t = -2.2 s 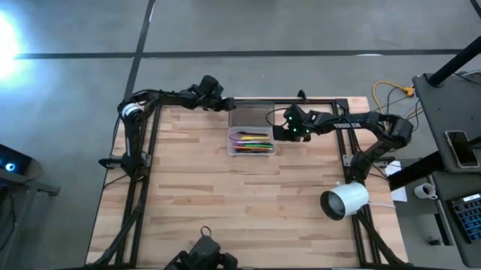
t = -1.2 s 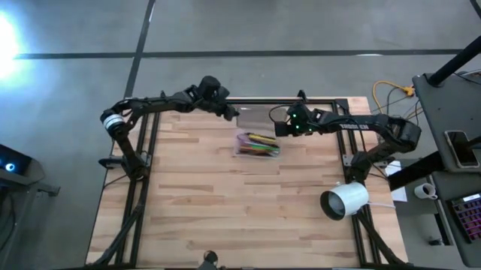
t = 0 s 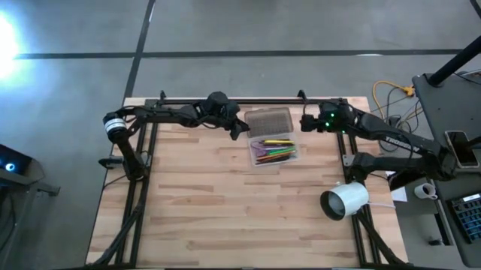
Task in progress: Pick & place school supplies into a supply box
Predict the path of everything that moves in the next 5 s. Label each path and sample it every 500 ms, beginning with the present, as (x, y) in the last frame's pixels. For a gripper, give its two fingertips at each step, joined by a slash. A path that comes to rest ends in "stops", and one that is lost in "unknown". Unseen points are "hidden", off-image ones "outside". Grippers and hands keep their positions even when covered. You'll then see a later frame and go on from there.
clear plastic supply box with gray lid: (271, 136) (272, 136) (274, 136) (278, 139) (277, 140) (277, 140) stops
robot's left gripper: (248, 126)/(250, 128) (238, 125)/(240, 125) (242, 118)/(245, 118) (254, 111)/(256, 112) (257, 111)/(259, 112) (257, 122)/(258, 122) (256, 121)/(257, 122) (252, 128)/(253, 129) (252, 128)/(253, 129) (253, 127)/(254, 128) (253, 123)/(254, 125)
robot's right gripper: (299, 120)/(304, 120) (301, 137)/(307, 137) (293, 145)/(299, 145) (296, 150)/(302, 150) (291, 150)/(296, 149) (291, 143)/(296, 143) (292, 138)/(297, 137) (291, 138)/(297, 137) (289, 138)/(298, 137) (291, 140)/(302, 139) (298, 145)/(309, 143)

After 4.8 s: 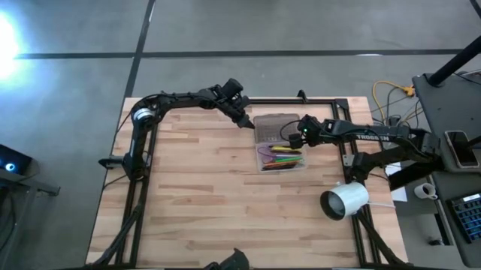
clear plastic supply box with gray lid: (280, 143) (280, 143) (280, 143) (279, 144) (277, 143) (277, 141) (278, 140) (281, 139) (280, 136) (275, 131) (276, 131)
robot's left gripper: (253, 126)/(254, 127) (251, 104)/(253, 105) (259, 108)/(261, 108) (261, 116)/(263, 117) (264, 115)/(266, 115) (262, 114)/(264, 115) (266, 113)/(267, 113) (275, 115)/(277, 115) (279, 132)/(280, 132) stops
robot's right gripper: (294, 141)/(306, 139) (295, 153)/(305, 150) (294, 168)/(302, 165) (296, 179)/(304, 176) (291, 175)/(300, 173) (289, 171)/(297, 169) (289, 170)/(297, 168) (289, 168)/(297, 166) (286, 158)/(294, 156) (286, 160)/(293, 157) (293, 143)/(301, 142)

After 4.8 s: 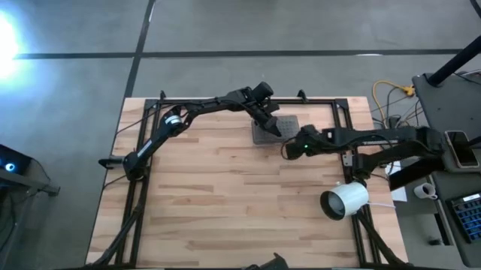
robot's left gripper: (279, 135)/(280, 135) (277, 137)/(279, 137) (273, 134)/(274, 135) (267, 138)/(269, 139) (267, 117)/(268, 119) (242, 117)/(241, 120) (192, 129)/(191, 132) (178, 142)/(176, 146) (188, 146)/(186, 149) (185, 168)/(183, 171) (185, 169)/(182, 172)
robot's right gripper: (291, 151)/(299, 149) (288, 135)/(296, 134) (283, 137)/(291, 137) (283, 139)/(291, 137) (281, 137)/(288, 135) (289, 133)/(292, 128) (301, 157)/(300, 151) (305, 163)/(301, 154) (304, 164)/(300, 155) (317, 160)/(312, 150) (327, 153)/(322, 143)

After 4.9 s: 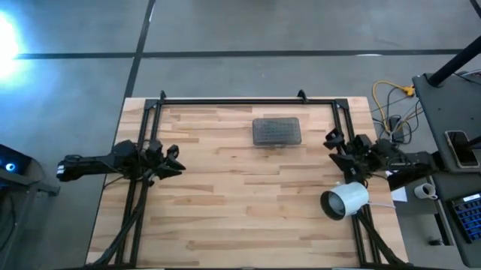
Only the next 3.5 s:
robot's left gripper: (185, 169)/(182, 172) (186, 170)/(184, 173) (189, 172)/(187, 175) (188, 171)/(186, 173) (192, 173)/(190, 176) (194, 176)/(193, 179) stops
robot's right gripper: (329, 154)/(324, 144) (306, 162)/(304, 153) stops

